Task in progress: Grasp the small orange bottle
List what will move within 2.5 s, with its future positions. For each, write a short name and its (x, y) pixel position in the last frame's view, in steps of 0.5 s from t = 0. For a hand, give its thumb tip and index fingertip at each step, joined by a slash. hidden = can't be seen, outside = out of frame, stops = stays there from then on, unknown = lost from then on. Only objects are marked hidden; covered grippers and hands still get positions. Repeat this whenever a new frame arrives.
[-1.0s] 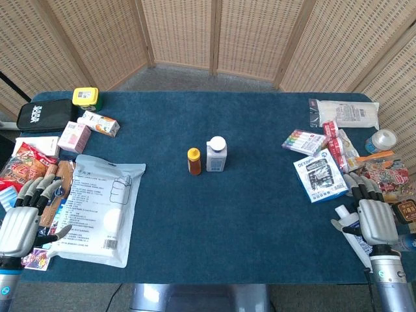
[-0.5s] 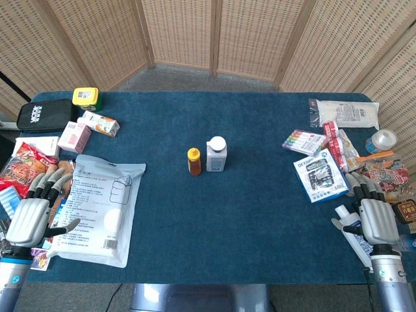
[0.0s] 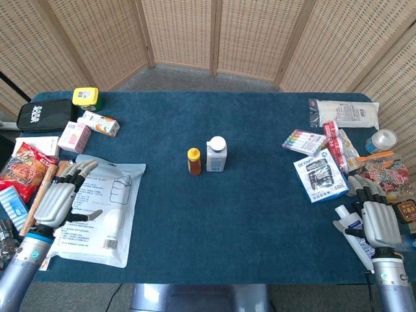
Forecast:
small orange bottle with yellow cap: (194, 162) (194, 162) (194, 162) (194, 162) (195, 161) (173, 158)
left robot hand: (102, 211)/(98, 162) (143, 190)/(141, 144) (176, 179)/(174, 137) (194, 179)/(192, 140) (205, 168)/(207, 148) (182, 157)/(186, 143)
right robot hand: (333, 222)/(349, 177) (337, 224)/(354, 179) (349, 228)/(370, 184) (359, 233)/(385, 187) (368, 238)/(395, 192) (363, 237)/(389, 191)

